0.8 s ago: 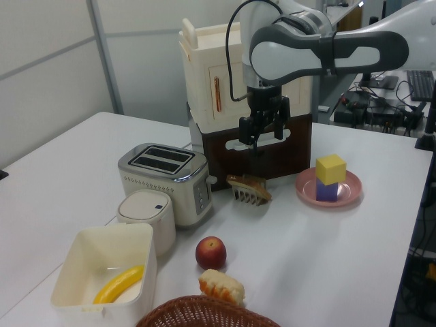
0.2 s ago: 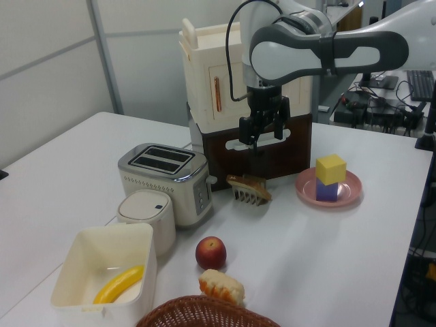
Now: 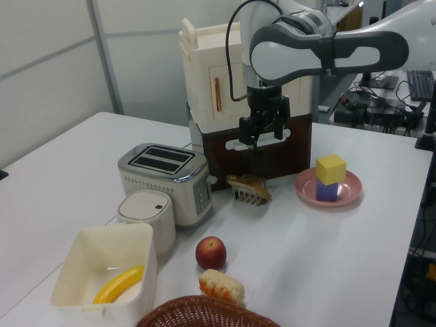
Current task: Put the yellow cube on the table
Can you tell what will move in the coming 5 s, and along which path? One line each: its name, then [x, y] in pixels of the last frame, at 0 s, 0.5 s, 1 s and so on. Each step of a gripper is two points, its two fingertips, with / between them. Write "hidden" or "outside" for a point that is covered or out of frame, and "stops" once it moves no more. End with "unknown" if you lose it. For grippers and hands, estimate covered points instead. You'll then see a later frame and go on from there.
gripper: [278, 139]/[254, 155] [278, 139]/[255, 155] [303, 124]/[273, 133] [329, 128]/[298, 133] [333, 140]/[303, 146] [343, 143]/[314, 150] [346, 147]/[318, 157] [341, 152]/[315, 161] [342, 155]/[316, 165] [343, 159]/[317, 169] [338, 165]/[320, 173]

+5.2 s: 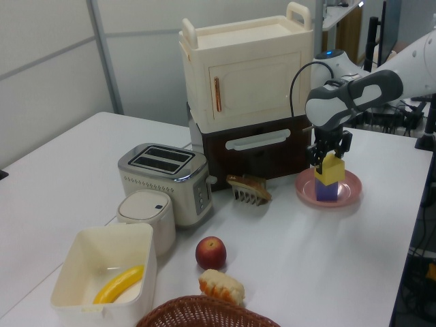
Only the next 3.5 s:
yellow cube: [329, 169] [314, 158] [267, 172] [257, 191] [273, 212] stops
gripper: [337, 166]/[321, 172] [327, 156]/[311, 162] [275, 166]/[257, 172] [261, 184]/[244, 193] [265, 180]/[239, 193] [268, 155]/[241, 168] [253, 143]/[225, 158] [271, 127]/[244, 140]

